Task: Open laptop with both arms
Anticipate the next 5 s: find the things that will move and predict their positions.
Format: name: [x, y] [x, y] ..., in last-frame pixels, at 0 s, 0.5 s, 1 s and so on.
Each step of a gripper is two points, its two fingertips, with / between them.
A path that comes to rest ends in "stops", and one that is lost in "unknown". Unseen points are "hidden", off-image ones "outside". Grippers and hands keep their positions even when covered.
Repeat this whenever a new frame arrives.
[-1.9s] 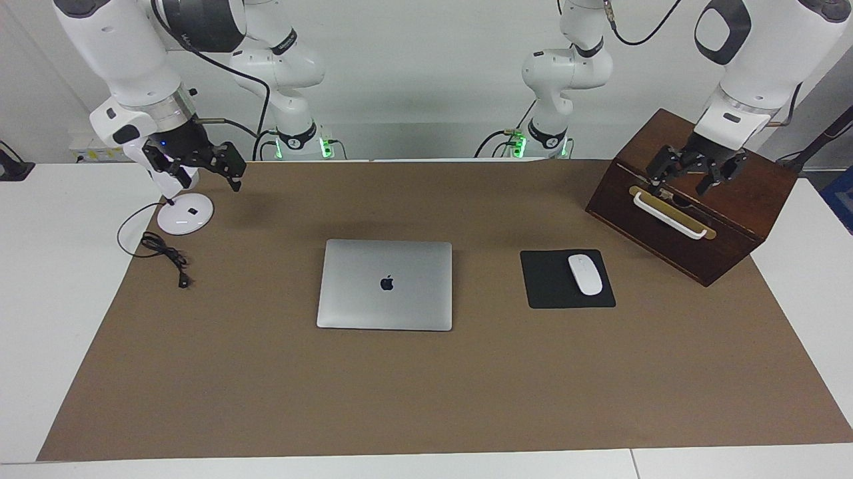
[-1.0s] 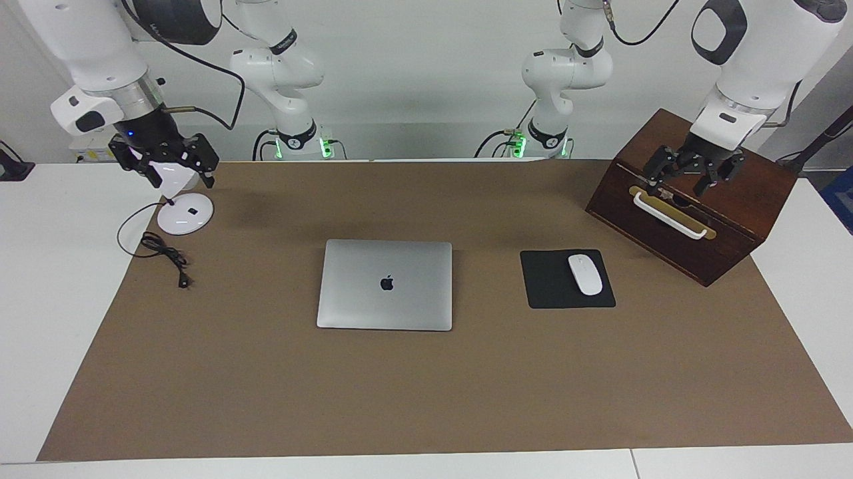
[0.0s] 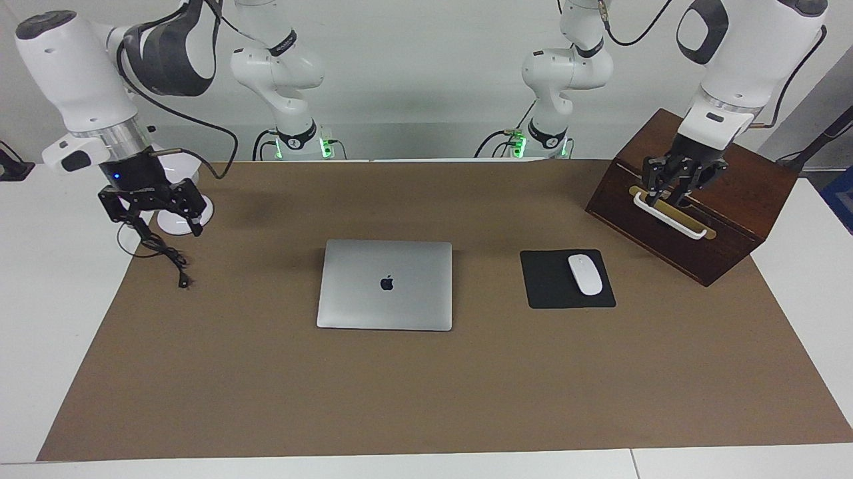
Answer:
robot's left gripper: [651, 202]/[674, 201] [652, 208]/[653, 208] [584, 232]/[584, 232] [527, 223]/[528, 223] [503, 215]/[503, 215] [484, 218]/[484, 218] [462, 223]/[462, 223] [454, 223]/[454, 223] [454, 231]/[454, 232] [448, 247]/[448, 247] [447, 252]/[448, 252]
robot's right gripper: [149, 237]/[197, 233] [223, 256]/[256, 257] [286, 250]/[306, 258] [328, 231]/[345, 239] [352, 234]/[366, 242] [367, 237]/[382, 246] [375, 232]/[390, 241] [366, 237]/[380, 246] [363, 238]/[378, 248] stops

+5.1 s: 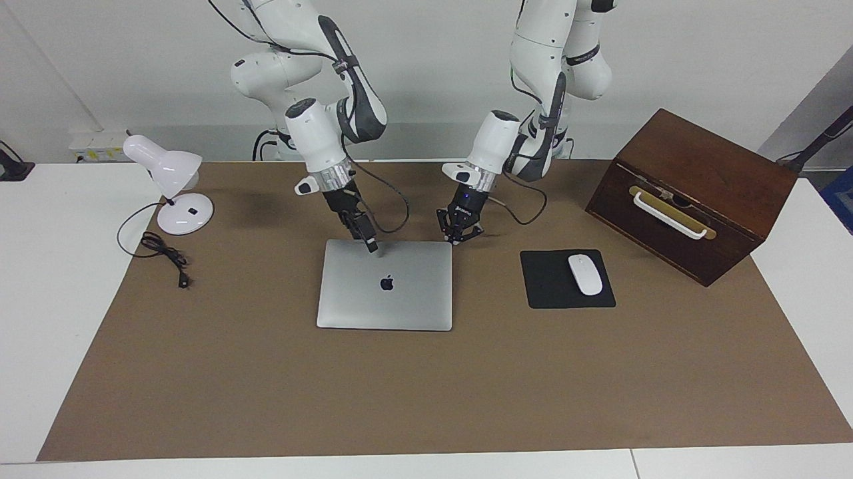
robot's right gripper: [359, 240]/[373, 250] [358, 241]/[372, 251] [357, 243]/[370, 253] [357, 249]/[370, 259] [356, 259]/[368, 269] [350, 269]/[361, 279] [341, 283]/[353, 293] [342, 294]/[353, 306] [336, 300]/[348, 312] [367, 261]/[382, 273] [291, 239]/[312, 231]

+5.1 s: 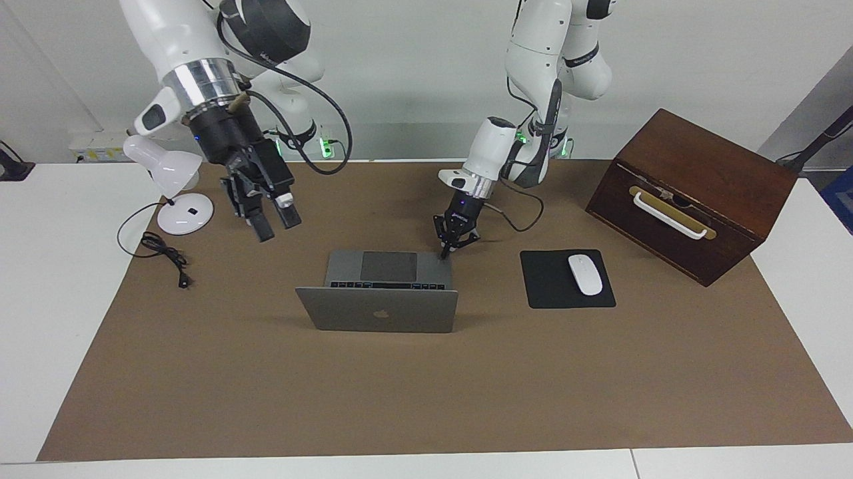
robot's left gripper: [444, 259]/[444, 259] [455, 268]/[455, 268] [461, 266]/[461, 266] [477, 256]/[477, 256] [500, 258]/[500, 258] [534, 248]/[535, 248] [594, 225]/[598, 226] [623, 205]/[664, 214] [657, 199]/[702, 202] [670, 182]/[712, 179] [665, 180]/[707, 177]
robot's right gripper: [268, 239]/[292, 226] [124, 234]/[183, 219] [145, 195]/[206, 191] [158, 160]/[211, 160] [172, 188]/[220, 189] [179, 194]/[225, 196] [178, 194]/[225, 196] [173, 192]/[220, 194] stops

